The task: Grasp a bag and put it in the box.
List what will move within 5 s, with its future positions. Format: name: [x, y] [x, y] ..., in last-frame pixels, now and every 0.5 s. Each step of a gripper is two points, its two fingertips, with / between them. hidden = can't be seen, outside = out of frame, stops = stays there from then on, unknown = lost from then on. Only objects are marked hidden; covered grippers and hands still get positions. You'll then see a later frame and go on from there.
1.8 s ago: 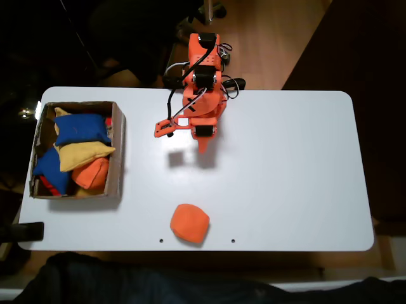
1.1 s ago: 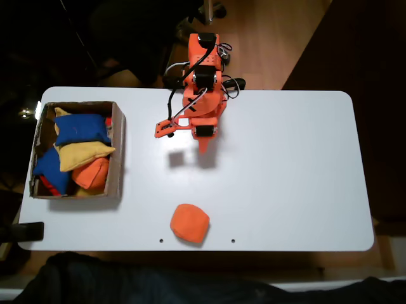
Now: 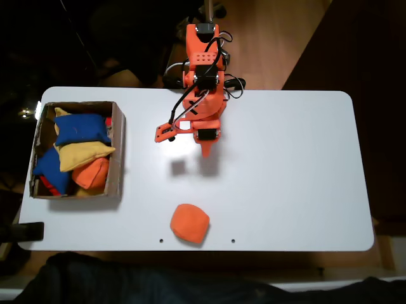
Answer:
gripper: [205, 157]/[205, 157] [208, 156]/[208, 156] [209, 157]/[209, 157] [207, 161]/[207, 161] [205, 166]/[205, 166] [202, 173]/[202, 173] [199, 182]/[199, 182] [193, 190]/[193, 190] [188, 197]/[188, 197] [182, 205]/[182, 205] [178, 208]/[177, 212]

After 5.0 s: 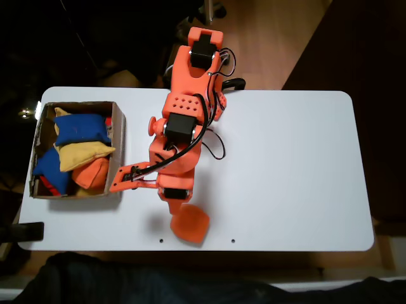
gripper: [178, 208]/[177, 212] [175, 207]/[171, 223] [179, 207]/[174, 239] [185, 206]/[182, 247] [188, 205]/[184, 247] [188, 202]/[184, 243] [186, 202]/[180, 242] [188, 203]/[183, 242] [193, 206]/[189, 245] stops

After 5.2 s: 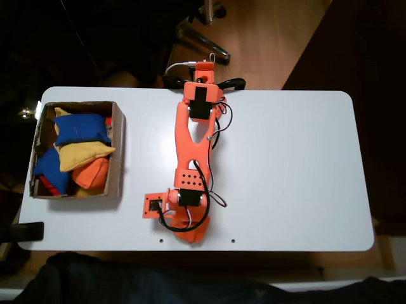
orange bean bag: [190, 223] [190, 221] [190, 218] [187, 215] [175, 213] [146, 202] [118, 182] [91, 155] [74, 135] [72, 125] [71, 116]
gripper: [193, 208]/[190, 242] [192, 211]/[189, 233] [191, 211]/[189, 226] [189, 211]/[187, 225] [179, 210]/[176, 224] [156, 202]/[150, 215] [121, 183]/[110, 194] [99, 164]/[85, 171] [77, 134]/[60, 137] [67, 110]/[48, 111] [73, 108]/[56, 110]

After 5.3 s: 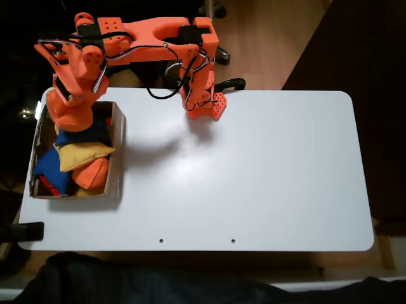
orange bean bag: [70, 110] [75, 113] [77, 114] [77, 115] [78, 115] stops
gripper: [78, 113]/[61, 116] [84, 117]/[68, 121] [87, 117]/[73, 122] [89, 118]/[75, 124] [90, 119]/[72, 127] [96, 121]/[70, 133] [99, 122]/[65, 139] [99, 121]/[60, 139] [104, 122]/[64, 140] [105, 123]/[64, 139] [112, 125]/[72, 137]

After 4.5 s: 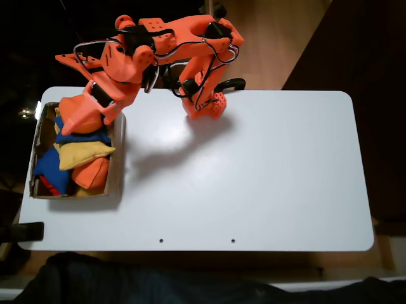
gripper: [105, 123]/[64, 139] [112, 125]/[72, 137] [126, 126]/[92, 135] [149, 132]/[130, 137] [172, 139]/[168, 140] [194, 145]/[194, 145] [209, 156]/[209, 156] [209, 161]/[209, 161] [206, 162]/[206, 162] [204, 156]/[204, 156] [204, 153]/[204, 153]

